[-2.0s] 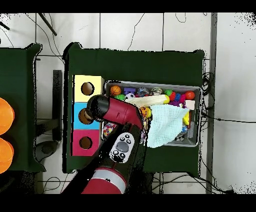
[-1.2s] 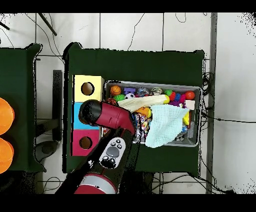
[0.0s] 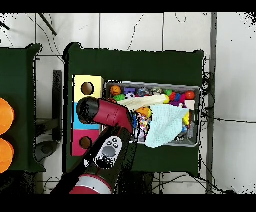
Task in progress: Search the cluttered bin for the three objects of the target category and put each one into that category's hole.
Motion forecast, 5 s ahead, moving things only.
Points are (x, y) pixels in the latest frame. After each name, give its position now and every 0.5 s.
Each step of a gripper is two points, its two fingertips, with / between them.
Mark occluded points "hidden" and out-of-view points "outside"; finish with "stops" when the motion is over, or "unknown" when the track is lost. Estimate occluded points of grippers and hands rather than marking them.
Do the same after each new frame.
gripper: (108, 110)/(113, 116) (108, 109)/(112, 115) (111, 110)/(114, 117) (121, 111)/(123, 118) (123, 110)/(125, 117) (118, 111)/(120, 119) (114, 113)/(116, 120) (115, 109)/(118, 116) (113, 106)/(115, 113) (111, 103)/(114, 110) (110, 101)/(113, 108)

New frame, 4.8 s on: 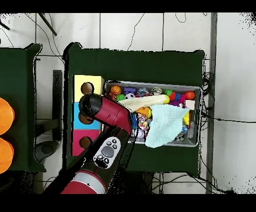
gripper: (109, 102)/(112, 109) (116, 97)/(119, 104) (125, 91)/(128, 98) (121, 92)/(124, 99) (117, 93)/(120, 100) (117, 92)/(120, 99) (116, 93)/(119, 100) (116, 98)/(119, 105) (113, 100)/(116, 107) (113, 100)/(116, 107) (114, 97)/(117, 104)

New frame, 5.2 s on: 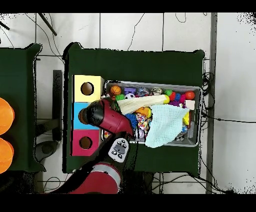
green spiky ball: (120, 100) (119, 100) (117, 102) (112, 105) hidden (107, 98) hidden hidden hidden hidden hidden
gripper: (114, 96)/(117, 103) (115, 99)/(116, 99) (115, 100)/(115, 100) (109, 109)/(109, 109) (105, 109)/(105, 110) (103, 101)/(103, 101) (108, 98)/(108, 98) (122, 96)/(122, 96) (135, 96)/(135, 96) (133, 95)/(133, 95) (131, 89)/(134, 97)

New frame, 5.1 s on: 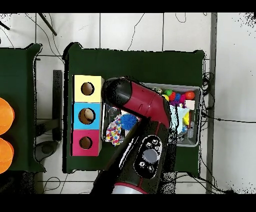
gripper: (131, 87)/(135, 95) (131, 78)/(135, 86) (129, 80)/(133, 88) (117, 82)/(122, 90) (109, 72)/(114, 79) (109, 66)/(114, 73) (115, 67)/(120, 75) (121, 71)/(126, 79) (129, 72)/(133, 80) stops

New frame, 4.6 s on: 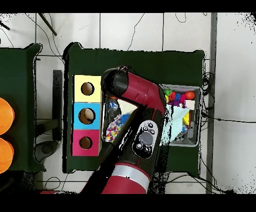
gripper: (130, 73)/(134, 81) (130, 73)/(134, 81) (129, 72)/(133, 80) (124, 72)/(129, 79) (121, 72)/(126, 80) (123, 75)/(127, 82) (122, 72)/(126, 80) (116, 72)/(120, 79) (111, 72)/(115, 79) (114, 74)/(118, 82) (116, 79)/(120, 86)

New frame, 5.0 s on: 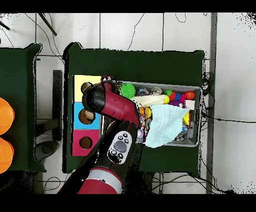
gripper: (116, 78)/(120, 86) (116, 79)/(119, 86) (115, 80)/(119, 87) (116, 85)/(119, 92) (116, 87)/(119, 95) (117, 88)/(120, 95) (117, 89)/(120, 96) (118, 93)/(118, 93) (115, 92)/(115, 92) (116, 94)/(116, 94) (118, 92)/(118, 92)

